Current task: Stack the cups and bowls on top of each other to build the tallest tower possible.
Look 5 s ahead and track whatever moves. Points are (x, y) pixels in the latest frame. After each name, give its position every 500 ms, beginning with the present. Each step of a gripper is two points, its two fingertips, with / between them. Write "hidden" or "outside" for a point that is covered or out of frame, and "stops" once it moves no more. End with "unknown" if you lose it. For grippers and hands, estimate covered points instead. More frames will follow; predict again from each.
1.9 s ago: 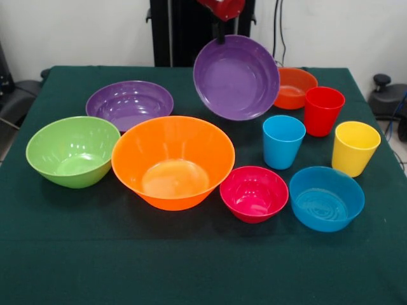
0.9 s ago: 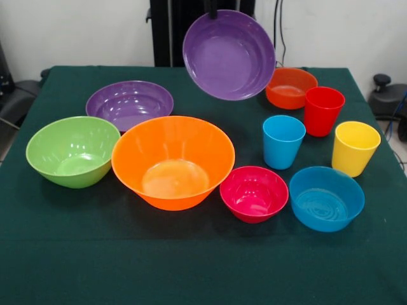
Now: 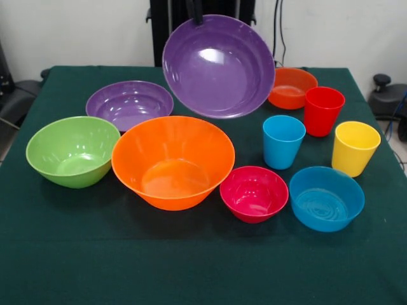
shallow purple bowl: (218, 67) (213, 104) (214, 122) (212, 132) (200, 132) (193, 131) (200, 129) (212, 129) (210, 132) (198, 134) (195, 135)
robot gripper: (194, 20)/(198, 24) (185, 55)/(189, 58) (183, 74)/(188, 76) (180, 86)/(184, 88) (167, 87)/(171, 89) (160, 87)/(164, 89) (167, 87)/(171, 89) (176, 89)/(181, 91) (175, 92)/(180, 94) (167, 95)/(171, 97) (165, 96)/(169, 98)

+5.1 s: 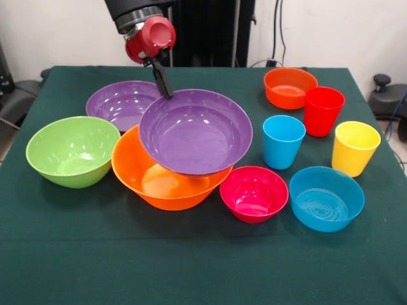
shallow purple bowl: (195, 135) (196, 135) (194, 136) (180, 142) (172, 146) (174, 146) (177, 146) (174, 162) (173, 166) stops
robot gripper: (165, 96)/(169, 98) (166, 96)/(170, 98) (163, 97)/(167, 99) (151, 102)/(155, 104) (144, 106)/(148, 107) (145, 106)/(150, 107) (147, 107)/(151, 108) (145, 110)/(156, 108) (143, 110)/(156, 107) (139, 100)/(157, 97) (144, 80)/(167, 78)

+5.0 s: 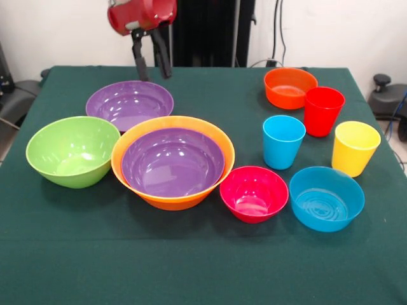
robot gripper: (144, 80)/(167, 78) (153, 57)/(178, 57) (179, 35)/(208, 37) (211, 24)/(242, 30) (245, 52)/(276, 62) (263, 88)/(292, 102) (248, 108)/(272, 125) (249, 113)/(271, 132) (258, 112)/(279, 131) (253, 116)/(271, 137) (245, 121)/(259, 142)

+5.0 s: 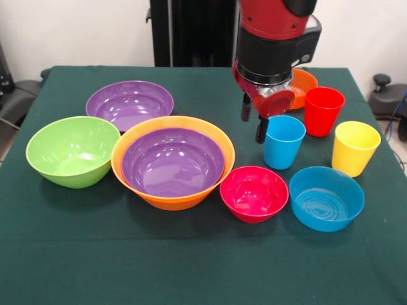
robot gripper: (245, 121)/(259, 142) (251, 126)/(264, 148) (258, 138)/(272, 159) (261, 141)/(274, 163) (261, 144)/(274, 166) (257, 154)/(268, 175) (253, 164)/(263, 185) (250, 169)/(258, 191) (251, 178)/(254, 186) (250, 177)/(251, 182) (251, 177)/(252, 182)

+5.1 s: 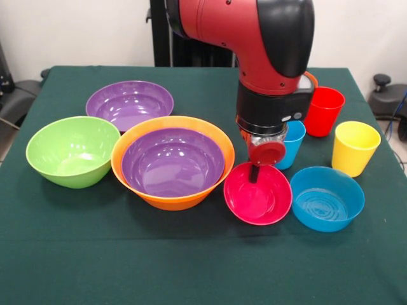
small pink bowl: (258, 194) (260, 194) (270, 198) (278, 198) (289, 194) (294, 185) (290, 156) (263, 99) (189, 74) (149, 79) (165, 93)
translucent blue bowl: (326, 199) (327, 199) (335, 199) (342, 198) (345, 197) stops
robot gripper: (252, 177)/(252, 182) (259, 179)/(260, 184) (270, 182)/(272, 187) (277, 182)/(278, 187) (280, 176)/(282, 182) (284, 167)/(285, 172) (280, 139)/(281, 144) (257, 83)/(257, 88) (190, 59)/(190, 64) (153, 65)/(153, 70) (165, 78)/(165, 83)

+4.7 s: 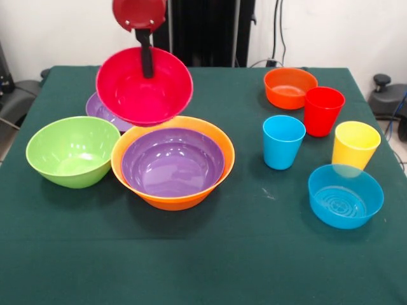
small pink bowl: (144, 86) (178, 97) (192, 102) (195, 105) (197, 110) (182, 124) (173, 135) (181, 145) (196, 154) (201, 158) (197, 155)
robot gripper: (148, 72)/(148, 78) (176, 82)/(176, 87) (188, 87)/(188, 92) (190, 91)/(190, 96) (192, 96)/(192, 101) (178, 110)/(178, 115) (170, 121)/(170, 126) (177, 132)/(177, 137) (191, 141)/(192, 146) (197, 145)/(197, 150) (193, 142)/(193, 147)

